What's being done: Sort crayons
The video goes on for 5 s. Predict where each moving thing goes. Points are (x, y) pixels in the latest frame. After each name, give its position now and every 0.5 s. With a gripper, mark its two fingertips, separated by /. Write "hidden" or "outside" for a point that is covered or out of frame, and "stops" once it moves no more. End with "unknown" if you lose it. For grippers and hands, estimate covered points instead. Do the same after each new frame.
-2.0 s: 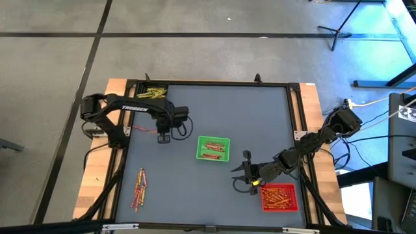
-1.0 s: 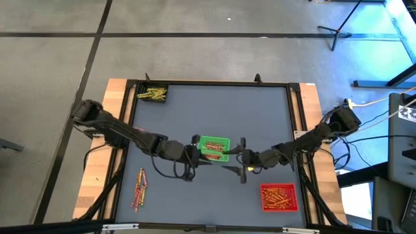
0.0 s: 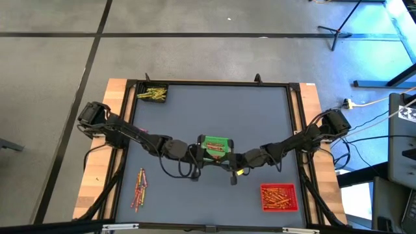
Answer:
orange crayon: (219, 161) (220, 164) (231, 171) hidden hidden hidden (274, 198) stops
robot's left gripper: (219, 161)/(218, 162) (207, 164)/(206, 169) (194, 167)/(194, 172) (194, 167)/(194, 172) (194, 166)/(194, 172) (194, 166)/(194, 172) (196, 158)/(197, 163) (170, 128)/(171, 133) (149, 123)/(150, 127) (142, 127)/(142, 131) (143, 129)/(143, 132)
robot's right gripper: (212, 165)/(212, 164) (218, 167)/(218, 166) (241, 176)/(241, 175) (269, 195)/(269, 194) (275, 197)/(276, 195) (265, 191)/(267, 183) (242, 172)/(243, 165) (234, 167)/(235, 160) stops

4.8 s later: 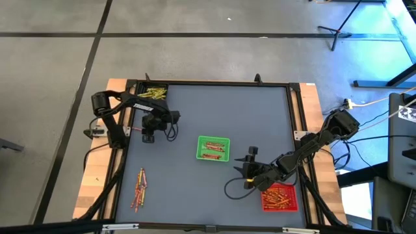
red crayon: (140, 129) (142, 130) (151, 129) hidden hidden (217, 157) (217, 158) (213, 155) (212, 148) (209, 148) (206, 150)
robot's left gripper: (143, 128)/(143, 132) (144, 131)/(144, 131) (153, 128)/(153, 128) (176, 135)/(176, 135) (203, 154)/(203, 154) (216, 159)/(216, 160) (218, 159)/(218, 160) (198, 153)/(198, 158) (189, 159)/(189, 164) (186, 162)/(186, 167) (187, 163)/(187, 167)
robot's right gripper: (234, 166)/(235, 160) (234, 166)/(235, 160) (233, 167)/(235, 160) (231, 172)/(232, 160) (221, 166)/(223, 153) (214, 166)/(215, 154) (213, 160)/(213, 159) (213, 156)/(213, 155) (211, 148)/(211, 147) (212, 150)/(212, 148) (218, 158)/(217, 151)

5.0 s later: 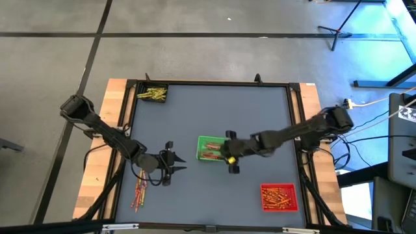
red crayon: (144, 178) (144, 178) hidden hidden hidden hidden hidden hidden (196, 172) (208, 168) (209, 162)
robot's left gripper: (187, 163)/(187, 167) (188, 161)/(188, 165) (165, 167)/(166, 171) (147, 177)/(150, 180) (145, 179)/(148, 181) (146, 178)/(150, 179) (149, 178)/(150, 178) (163, 176)/(164, 176) (193, 171)/(193, 172) (209, 167)/(209, 167) (212, 162)/(212, 162)
robot's right gripper: (218, 158)/(217, 151) (227, 180)/(226, 173) (228, 187)/(225, 179) (228, 190)/(225, 182) (227, 189)/(225, 182) (227, 189)/(225, 182) (227, 189)/(225, 181) (226, 189)/(224, 181) (219, 180)/(217, 167) (215, 172)/(213, 161) (212, 165)/(212, 163)

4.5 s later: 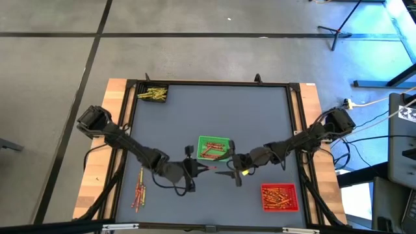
red crayon: (208, 168) (209, 162) (210, 156) (211, 151) (213, 153) stops
robot's left gripper: (209, 167)/(209, 167) (212, 162)/(212, 162) (210, 161)/(210, 166) (191, 162)/(192, 168) (190, 162)/(191, 168) (190, 163)/(191, 169) (188, 168)/(189, 174) (161, 169)/(164, 173) (141, 169)/(146, 172) stops
robot's right gripper: (215, 172)/(213, 161) (212, 165)/(212, 163) (212, 162)/(212, 161) (214, 147)/(214, 146) (216, 149)/(216, 147) (217, 157)/(216, 148) (218, 178)/(216, 170) (222, 181)/(220, 173) stops

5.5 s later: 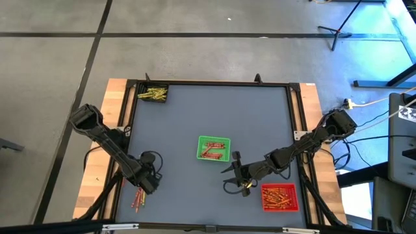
robot's left gripper: (147, 170)/(148, 170) (164, 155)/(164, 155) (166, 120)/(166, 120) (162, 95)/(162, 95) (156, 86)/(156, 86) (156, 85)/(159, 89) (165, 129)/(166, 134) (151, 165)/(152, 170) (129, 189)/(131, 194) (124, 181)/(125, 186) (120, 180)/(120, 185)

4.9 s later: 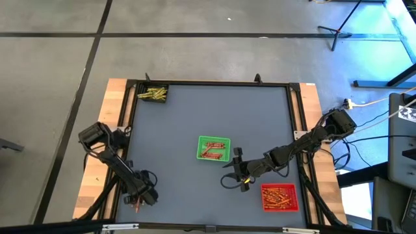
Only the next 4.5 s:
robot's left gripper: (119, 179)/(120, 184) (121, 181)/(122, 186) (126, 164)/(127, 168) (144, 157)/(146, 162) (131, 144)/(134, 148) (134, 141)/(137, 144) (129, 139)/(131, 142) (129, 141)/(130, 143) (126, 140)/(127, 142) (131, 139)/(131, 141)

